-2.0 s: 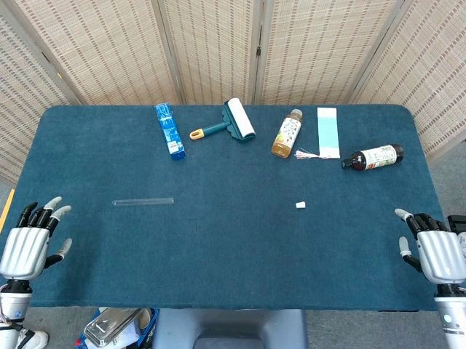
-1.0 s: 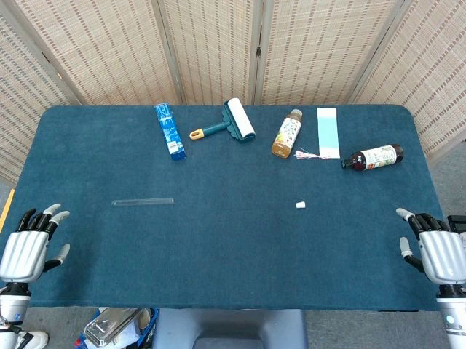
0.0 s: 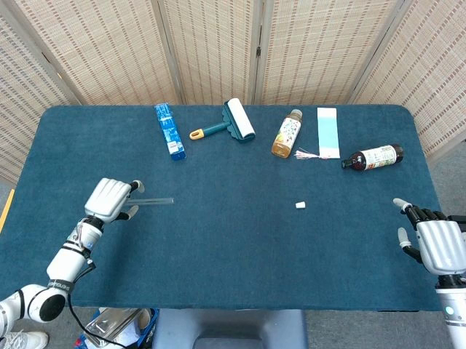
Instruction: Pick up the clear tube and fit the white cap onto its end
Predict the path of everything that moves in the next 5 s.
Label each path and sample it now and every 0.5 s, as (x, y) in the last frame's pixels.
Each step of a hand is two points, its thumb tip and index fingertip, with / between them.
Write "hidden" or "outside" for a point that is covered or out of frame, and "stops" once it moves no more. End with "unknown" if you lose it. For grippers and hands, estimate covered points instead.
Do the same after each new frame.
small white cap: (300, 205) (300, 205) (300, 205) (300, 205) (300, 205) (300, 205) (300, 205) (300, 205) (299, 205) (297, 206) (290, 208)
left robot hand: (137, 207)/(142, 190) (151, 205)/(154, 191) (150, 207)/(149, 195) (149, 205)/(147, 196) (145, 205)/(146, 197) (146, 204)/(146, 198) (146, 201)/(148, 193) (149, 203)/(150, 195) (149, 206)/(150, 197) (150, 208)/(151, 199) (150, 209)/(151, 201)
right robot hand: (401, 229)/(394, 200) (400, 228)/(393, 200) (402, 230)/(395, 202) (404, 231)/(398, 202) (406, 232)/(400, 203) (407, 232)/(402, 202) (398, 223)/(390, 197) (366, 211)/(351, 200) (332, 207)/(321, 201) (315, 208)/(304, 203) (303, 209)/(291, 204)

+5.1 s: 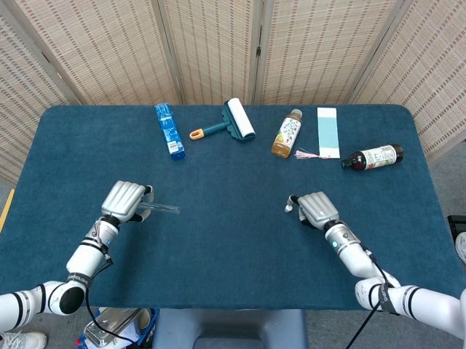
clear tube: (148, 206) (147, 208) (148, 209) (148, 210) (146, 210) (146, 210) (149, 207) (168, 199) (189, 196) (202, 198) (203, 198)
small white cap: (288, 208) (288, 208) (288, 208) (288, 208) (288, 208) (288, 208) (281, 204) (259, 189) (237, 184) (229, 188) (231, 188)
left robot hand: (150, 209)/(151, 201) (149, 211)/(150, 203) (151, 213)/(152, 205) (150, 214)/(150, 206) (149, 214)/(149, 206) (149, 213)/(149, 206) (152, 211)/(153, 202) (172, 203)/(173, 194) (194, 199)/(194, 190) (206, 202)/(206, 193) (207, 202)/(207, 193)
right robot hand: (301, 209)/(289, 204) (308, 207)/(298, 195) (304, 219)/(298, 196) (293, 215)/(290, 201) (288, 211)/(286, 203) (287, 211)/(286, 203) (281, 207)/(280, 199) (261, 193)/(258, 184) (240, 189)/(237, 178) (232, 192)/(228, 182) (233, 192)/(230, 182)

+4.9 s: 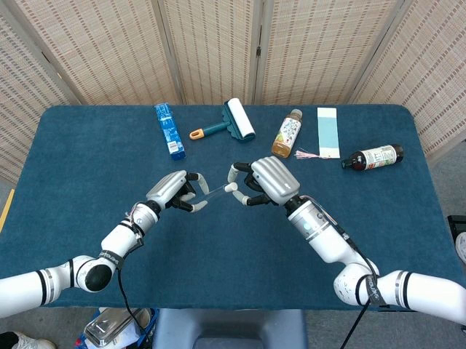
clear tube: (203, 198) (203, 199) (202, 201) (201, 202) (200, 203) (200, 203) (200, 202) (201, 202) (204, 203) (194, 206) (197, 208)
small white cap: (231, 188) (229, 188) (228, 189) (227, 190) (227, 192) (226, 192) (226, 192) (227, 192) (234, 202) (224, 210) (225, 214)
left robot hand: (207, 202)/(207, 193) (208, 204)/(208, 194) (208, 205)/(209, 196) (207, 205)/(208, 197) (207, 205)/(208, 196) (207, 206)/(208, 197) (207, 206)/(208, 197) (208, 206)/(209, 198) (206, 207)/(207, 198) (193, 209)/(194, 201) (195, 211)/(197, 204)
right robot hand: (234, 192)/(230, 182) (232, 191)/(228, 182) (230, 192)/(227, 183) (230, 194)/(226, 184) (229, 196)/(226, 186) (228, 196)/(225, 187) (228, 196)/(225, 187) (228, 197)/(226, 187) (231, 204)/(226, 184) (256, 199)/(250, 175) (285, 200)/(282, 175)

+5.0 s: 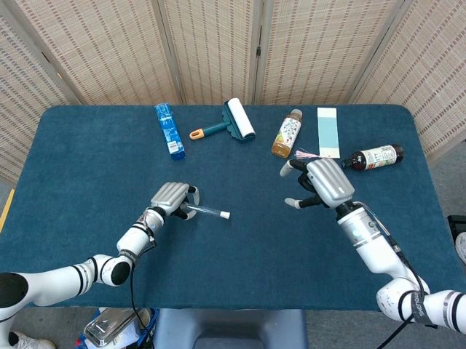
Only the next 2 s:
left robot hand: (195, 211)/(197, 204) (197, 212)/(202, 203) (171, 200)/(178, 178) (112, 218)/(117, 196) (66, 233)/(68, 209)
right robot hand: (285, 200)/(282, 175) (306, 202)/(304, 177) (344, 207)/(344, 182) (382, 222)/(380, 204) (411, 233)/(408, 221)

